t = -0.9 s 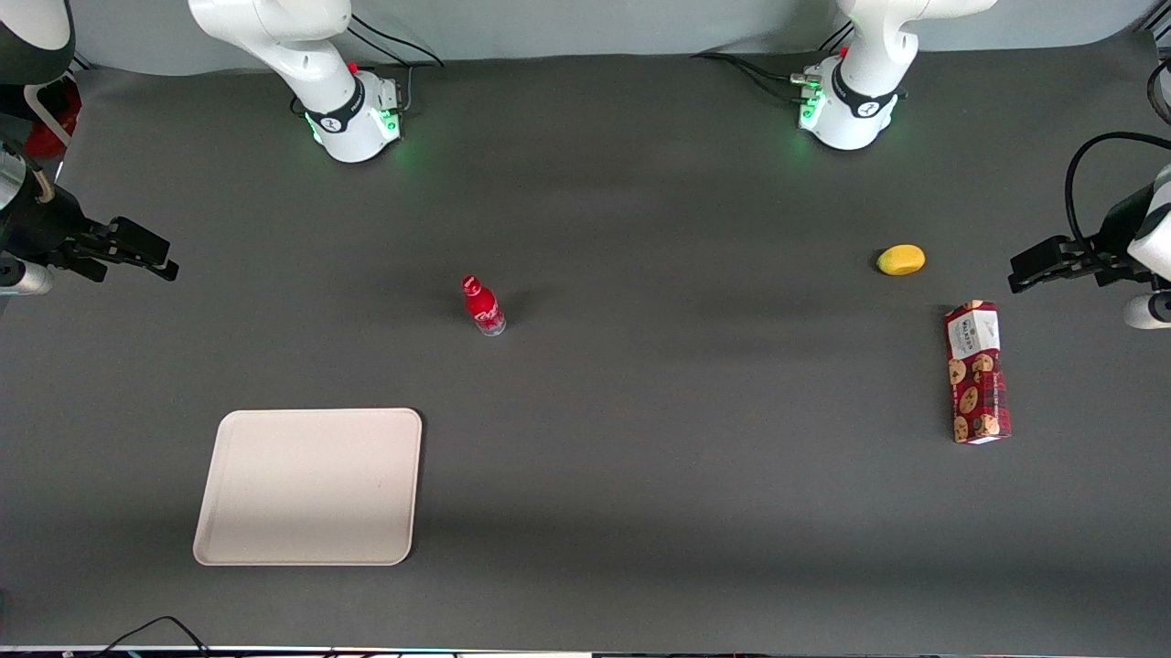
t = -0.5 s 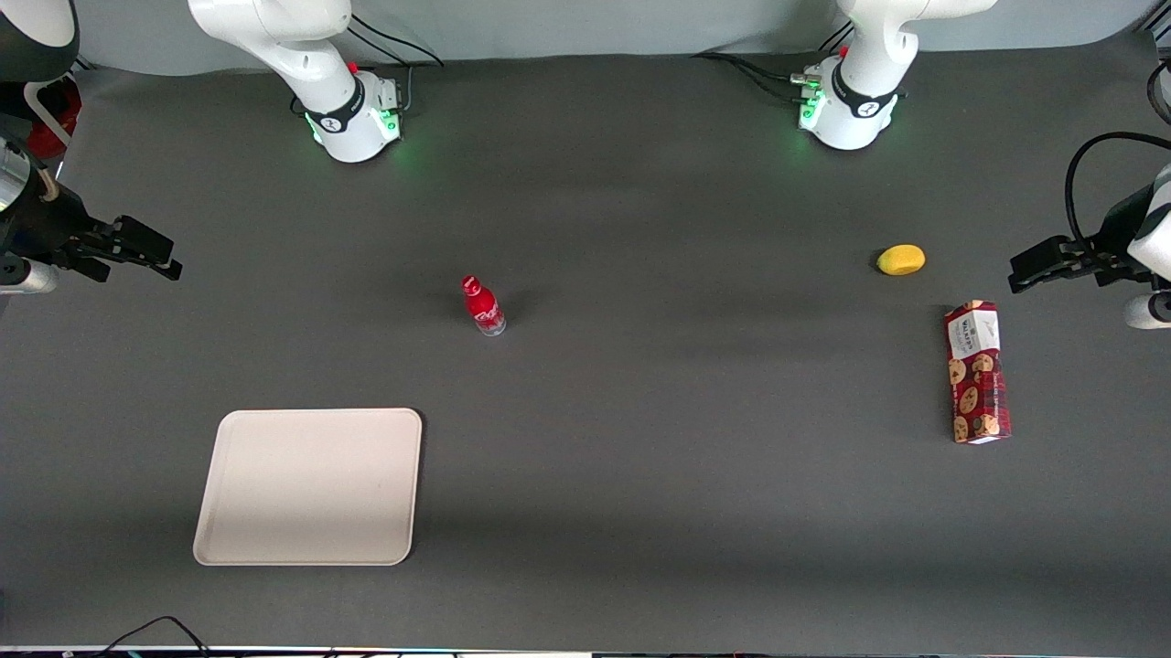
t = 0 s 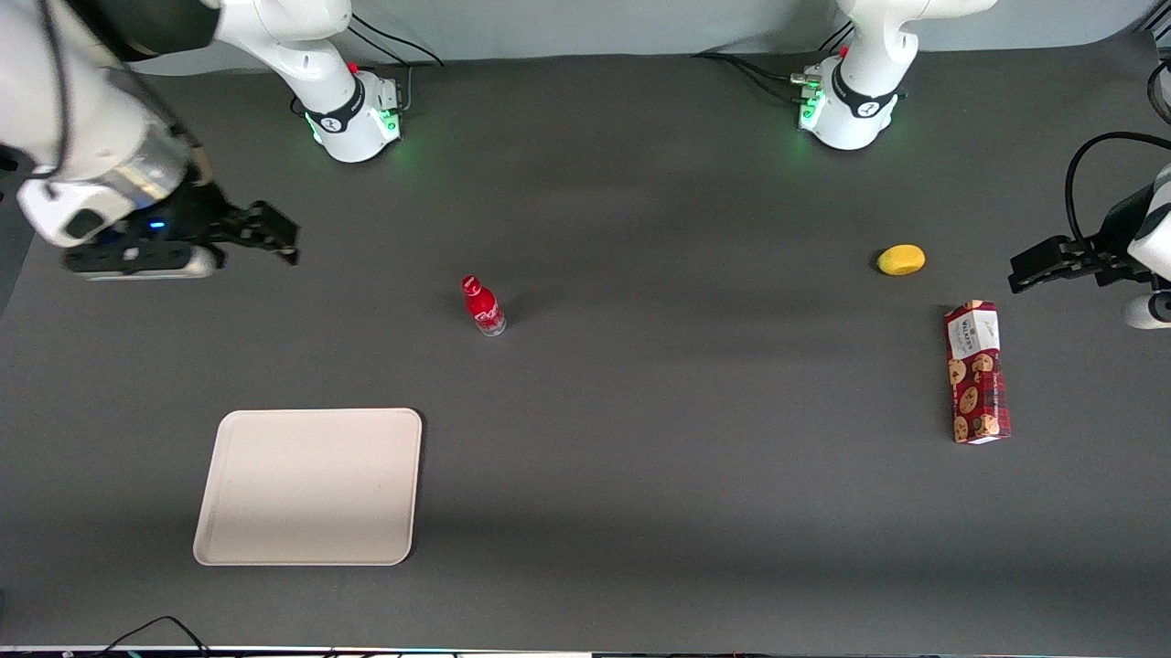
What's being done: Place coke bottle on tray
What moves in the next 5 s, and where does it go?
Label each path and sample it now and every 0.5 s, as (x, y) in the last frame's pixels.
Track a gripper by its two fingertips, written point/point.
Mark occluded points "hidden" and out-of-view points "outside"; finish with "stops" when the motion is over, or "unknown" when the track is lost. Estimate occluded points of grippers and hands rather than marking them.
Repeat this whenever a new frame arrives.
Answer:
red coke bottle: (485, 307) (485, 307) (485, 307) (485, 307) (485, 307) (485, 307) (478, 305) (440, 295) (288, 308) (190, 362) (187, 428)
gripper: (228, 262)/(295, 260) (372, 255)/(436, 253) (423, 283)/(479, 282) (442, 279)/(493, 279) (447, 284)/(497, 284) (454, 291)/(493, 292) (464, 293)/(483, 293) (422, 271)/(445, 272) (254, 286)/(281, 283) (153, 349)/(180, 341) (151, 423)/(175, 412)

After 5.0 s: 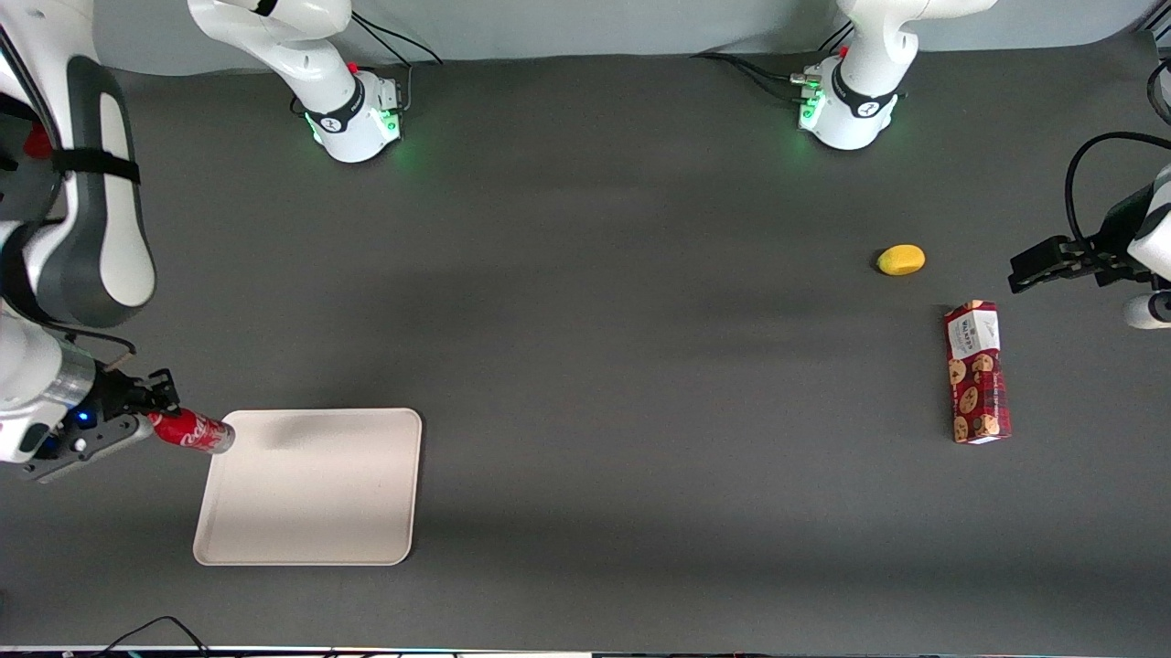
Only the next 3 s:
red coke bottle: (187, 430) (195, 456) (201, 468) stops
gripper: (151, 424)/(175, 413) (162, 457)/(184, 445) (169, 462)/(190, 450) (152, 474)/(197, 450) (121, 446)/(182, 427) (140, 339)/(203, 336) (123, 246)/(190, 245)

